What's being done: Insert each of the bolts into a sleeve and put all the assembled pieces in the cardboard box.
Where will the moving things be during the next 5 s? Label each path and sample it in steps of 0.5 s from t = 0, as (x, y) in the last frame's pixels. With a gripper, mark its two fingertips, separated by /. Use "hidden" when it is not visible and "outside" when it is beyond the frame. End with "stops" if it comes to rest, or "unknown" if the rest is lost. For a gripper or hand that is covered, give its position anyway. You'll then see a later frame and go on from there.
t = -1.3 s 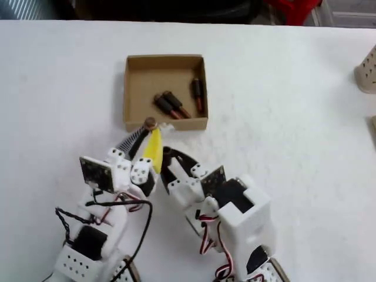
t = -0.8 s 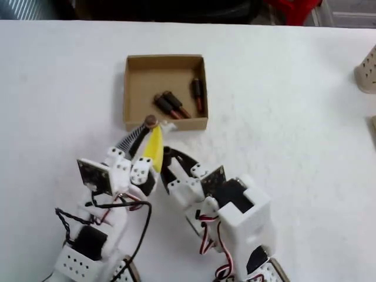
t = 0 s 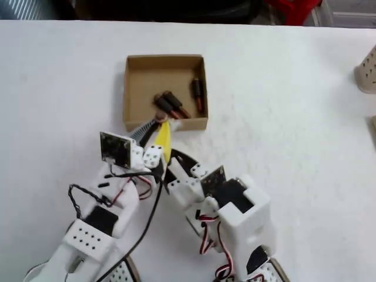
copper bolt: (161, 118) (161, 120) (161, 122) (160, 125) (163, 126) (162, 125) (162, 127) (161, 133) (162, 136) (164, 142) (164, 150)
left gripper: (157, 120)/(167, 122) (157, 122)/(166, 124) (156, 124)/(166, 126) (156, 126)/(166, 128) (158, 128)/(168, 130) (158, 127)/(168, 129) (158, 129)/(168, 130) (157, 135)/(167, 136) (157, 138)/(167, 140) (158, 144)/(168, 146) (159, 152)/(168, 154)

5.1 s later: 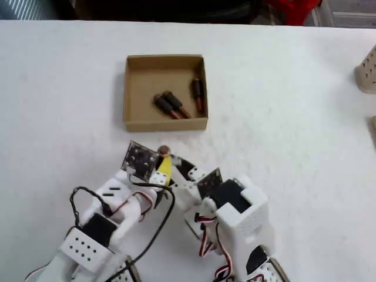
copper bolt: (164, 152) (167, 151) (169, 151) (171, 151) (170, 153) (179, 146) (195, 128) (209, 102) (209, 64) (199, 56) hidden
black sleeve: hidden hidden hidden (170, 157) (169, 157) (178, 151) (194, 133) (208, 107) (208, 69) hidden hidden
left gripper: (159, 153)/(169, 156) (157, 145)/(180, 151) (155, 136)/(191, 146) (148, 131)/(180, 137) (120, 141)/(134, 142) (93, 156)/(100, 156) (85, 163)/(92, 163) (86, 166)/(93, 167) stops
right gripper: (160, 160)/(171, 155) (161, 159)/(172, 153) (162, 157)/(174, 151) (163, 157)/(175, 151) (163, 157)/(176, 151) (171, 149)/(185, 145) (187, 131)/(201, 128) (200, 106)/(215, 104) (201, 69)/(214, 69) (195, 62)/(206, 60) (187, 86)/(198, 82)

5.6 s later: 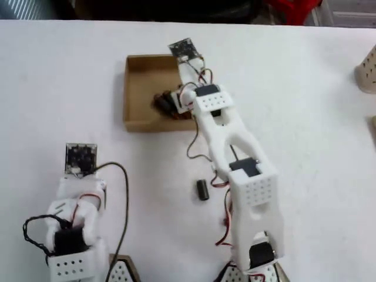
left gripper: (86, 166)/(93, 167) (86, 166)/(93, 167) (86, 166)/(93, 167) (86, 166)/(93, 167) (86, 166)/(93, 167) (86, 166)/(93, 167) (86, 166)/(93, 167) (86, 166)/(93, 167) (86, 166)/(93, 167) (88, 167)/(95, 167) (95, 169)/(102, 171)
right gripper: (179, 100)/(190, 95) (177, 98)/(194, 91) (197, 125)/(213, 119) (212, 153)/(228, 148) (211, 180)/(226, 173) (198, 191)/(212, 182) (196, 188)/(210, 180) (196, 190)/(210, 183) (198, 189)/(210, 183) (222, 184)/(234, 181) (269, 182)/(281, 184)

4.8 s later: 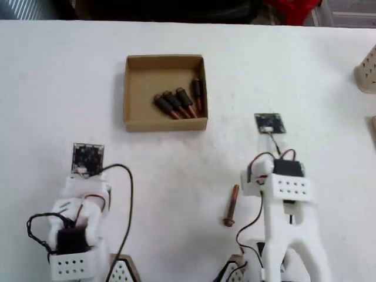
copper bolt: (232, 206) (232, 206) (232, 206) (232, 206) (232, 206) (236, 205) (225, 201) (212, 196) (208, 194) (202, 188) (155, 167)
left gripper: (91, 167)/(98, 168) (101, 173)/(108, 175) (146, 175)/(152, 179) (203, 189)/(216, 207) (222, 190)/(234, 205) (232, 191)/(244, 204) (223, 185)/(234, 195) (211, 179)/(222, 187) (206, 177)/(221, 190) (204, 174)/(211, 179) (147, 150)/(156, 150)
right gripper: (256, 179)/(267, 179) (290, 188)/(301, 192) (293, 190)/(304, 194) stops

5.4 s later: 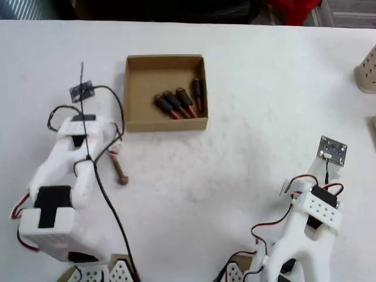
copper bolt: (116, 166) (94, 175) (89, 177) (89, 177) (89, 177) (103, 173) (124, 167) hidden hidden hidden hidden
left gripper: (106, 153)/(114, 150) (86, 156)/(106, 153) (73, 161)/(91, 159) (68, 168)/(80, 168) (84, 180)/(93, 183) (101, 174)/(108, 178) (127, 162)/(132, 169) (137, 157)/(143, 164) (134, 153)/(142, 161) (130, 149)/(141, 159) (125, 149)/(140, 156)

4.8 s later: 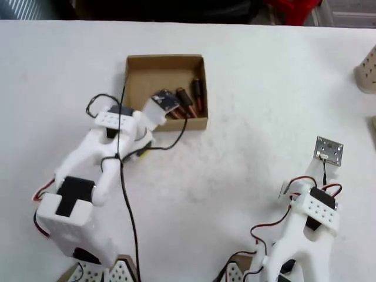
black sleeve: hidden hidden hidden hidden hidden hidden hidden (226, 136) (203, 131) (189, 135) (180, 144)
copper bolt: hidden hidden (118, 164) (109, 161) (100, 157) (95, 155) stops
left gripper: (129, 147)/(142, 157) (121, 151)/(137, 155) (112, 154)/(132, 153) (104, 153)/(119, 151) (96, 151)/(107, 150) (90, 150)/(100, 149) stops
right gripper: (292, 192)/(303, 196) (292, 192)/(303, 196) (291, 191)/(302, 195) (286, 187)/(298, 190) (281, 183)/(293, 185) (262, 171)/(274, 172) (235, 152)/(247, 149) (219, 139)/(231, 136) (196, 133)/(209, 129) (181, 136)/(195, 131) (173, 145)/(186, 139)

